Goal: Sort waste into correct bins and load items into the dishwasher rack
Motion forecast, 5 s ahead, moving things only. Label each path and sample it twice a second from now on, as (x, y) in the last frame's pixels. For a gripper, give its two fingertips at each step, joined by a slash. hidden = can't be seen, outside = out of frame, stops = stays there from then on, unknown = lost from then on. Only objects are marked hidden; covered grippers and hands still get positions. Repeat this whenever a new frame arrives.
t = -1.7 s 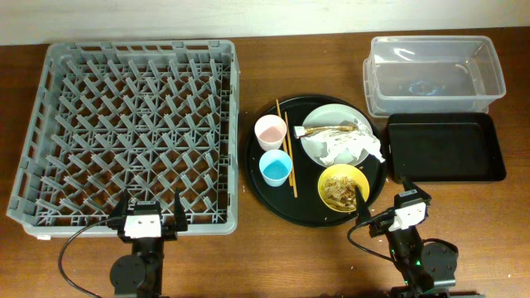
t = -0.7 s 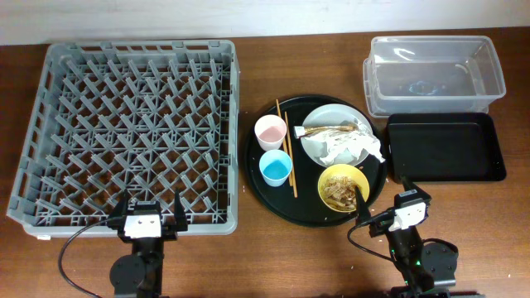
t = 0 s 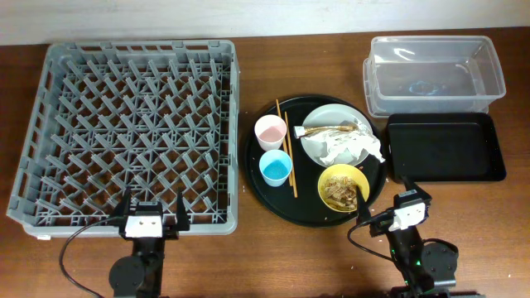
crumpled white napkin: (348, 144) (348, 144) (348, 144) (348, 144) (348, 145) (348, 146) hidden hidden hidden (403, 81) (403, 81)
gold-brown coffee wrapper: (326, 129) (326, 129) (326, 129) (326, 129) (325, 129) (324, 129) (322, 122) (323, 121) (326, 130) (342, 128) (377, 104)
robot's left gripper: (130, 189)/(177, 188) (120, 169)/(173, 172) (147, 93)/(192, 108) (128, 95)/(176, 101) (136, 109)/(180, 111) (136, 105)/(179, 107) stops
robot's right gripper: (358, 186)/(400, 174) (382, 168)/(437, 157) (350, 120)/(392, 101) (358, 104)/(401, 101) (325, 127)/(361, 130) (332, 142)/(354, 140) (426, 36)/(426, 36) (352, 69)/(376, 76) (326, 120)/(340, 129) (368, 69)/(368, 69) (408, 45)/(442, 64)

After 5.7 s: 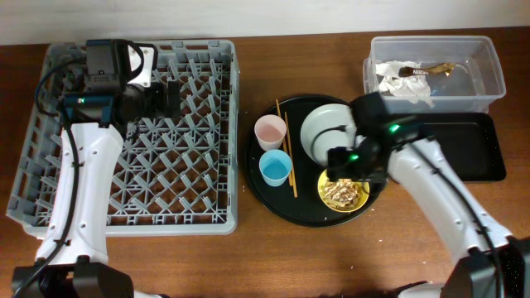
yellow bowl: (343, 188) (345, 182) (400, 150) (416, 135) (419, 126) (412, 126) (367, 165) (343, 185) stops
food scraps: (341, 192) (344, 187) (403, 158) (425, 150) (428, 154) (431, 157) stops
blue cup: (275, 167) (275, 167) (275, 167) (275, 167) (275, 167) (275, 168) (277, 172) (278, 174) (281, 171) (288, 142) (259, 84)
robot's left gripper: (133, 94)/(177, 96) (133, 94)/(177, 96) (133, 94)/(177, 96) (133, 94)/(177, 96) (133, 94)/(177, 96) (133, 94)/(177, 96) (139, 95)/(182, 97) (249, 154)/(272, 156) (245, 137)/(262, 138) (220, 101)/(244, 96) (264, 82)/(261, 86)
robot's right gripper: (328, 174)/(355, 174) (316, 190)/(318, 190) (377, 133)/(377, 133) (415, 124)/(415, 124) (457, 124)/(457, 124) (390, 113)/(390, 113) (314, 189)/(327, 189) (336, 132)/(368, 141) (300, 153)/(327, 153) (329, 113)/(329, 113) (262, 78)/(262, 78)

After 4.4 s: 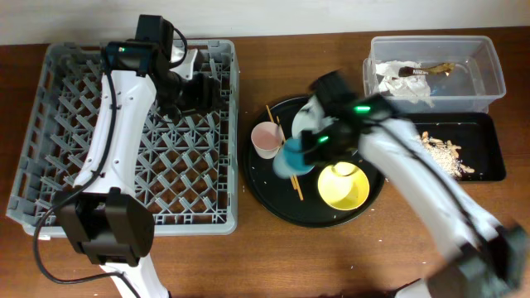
blue cup: (293, 158) (266, 79) (230, 108) (194, 137) (193, 154) (202, 168) (207, 177) stops
pink cup: (267, 140) (267, 140) (267, 140) (267, 140) (268, 140) (270, 139) (287, 121) (294, 86) (256, 76) (222, 96) (205, 130)
robot's left gripper: (195, 113)/(219, 107) (257, 79)/(254, 83) (260, 81)/(258, 84) (161, 143)/(188, 139) (192, 184)/(218, 182) (185, 132)/(224, 127) (174, 115)/(208, 106) (231, 93)/(247, 79) (245, 84)/(240, 74) (203, 85)/(214, 75) (193, 131)/(218, 132)
robot's right gripper: (305, 165)/(305, 165) (274, 76)/(274, 76) (256, 84)/(263, 81) (328, 81)/(345, 90) (332, 90)/(351, 100) (285, 121)/(305, 123) (289, 134)/(289, 134) (323, 91)/(323, 91) (255, 75)/(255, 75) (303, 80)/(323, 92) (323, 104)/(350, 115)

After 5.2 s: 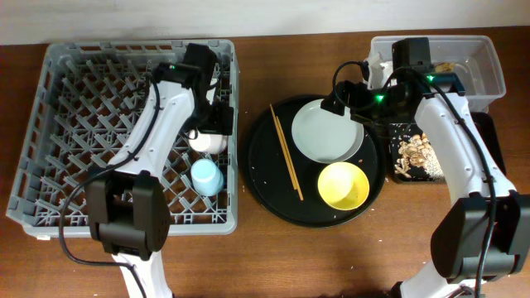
yellow bowl: (343, 185) (344, 186) (324, 163) (225, 60) (214, 59) (203, 57) (198, 61) (213, 87) stops
robot's left gripper: (188, 130)/(227, 131) (282, 118)/(312, 127) (326, 185)/(326, 185) (163, 51)/(163, 51) (117, 58)/(117, 58) (178, 62)/(178, 62) (180, 69)/(186, 69) (220, 72)/(247, 83) (292, 118)/(311, 124) (294, 131)/(301, 132) (275, 70)/(275, 70)
robot's right gripper: (323, 105)/(351, 116) (408, 105)/(439, 124) (442, 110)/(473, 136) (448, 116)/(481, 143) (448, 119)/(482, 145) (448, 120)/(482, 146) (447, 121)/(482, 147) stops

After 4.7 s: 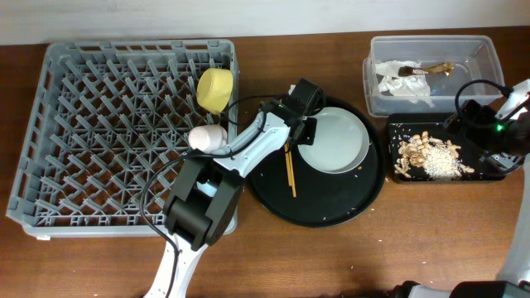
pale grey plate: (333, 140) hidden hidden (147, 66) (154, 68) (161, 71) (165, 77) (170, 84) stops
wooden chopstick: (286, 142) (286, 142) (286, 142) (286, 142) (286, 142) (286, 142) (286, 142) (286, 142) (257, 140) (172, 135) (185, 159)
wooden chopstick: (290, 154) (290, 154) (290, 154) (290, 154) (290, 154) (290, 154) (290, 154) (290, 154) (334, 151) stops
robot's left gripper: (301, 132)/(301, 132) (155, 45)/(155, 45) (126, 45)/(126, 45) (158, 52)/(178, 58) (91, 68)/(98, 63) (126, 60)/(135, 54) (247, 71)/(261, 74) (285, 137)/(291, 138) (270, 116)/(271, 116) (181, 124)/(182, 124) (191, 96)/(208, 97)

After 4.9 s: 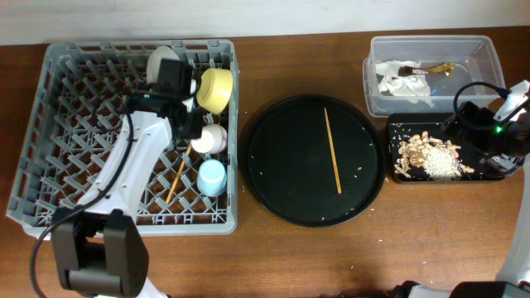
wooden chopstick: (332, 151) (328, 151) (324, 151) (298, 104) (200, 112) (179, 158) stops
robot's left gripper: (174, 129)/(190, 131) (317, 125)/(337, 137) (322, 147)/(335, 157) (317, 147)/(318, 147) (197, 90)/(197, 90) (167, 145)/(192, 148) (137, 73)/(190, 74) (137, 73)/(190, 74) (137, 73)/(190, 74) (117, 97)/(169, 92) (120, 196)/(164, 186)
robot's right gripper: (443, 126)/(481, 151) (442, 128)/(480, 154) (442, 128)/(480, 153) (442, 128)/(480, 153) (443, 127)/(481, 152) (443, 127)/(481, 153) (443, 160)/(496, 174) (394, 168)/(446, 161) (374, 180)/(416, 177) stops

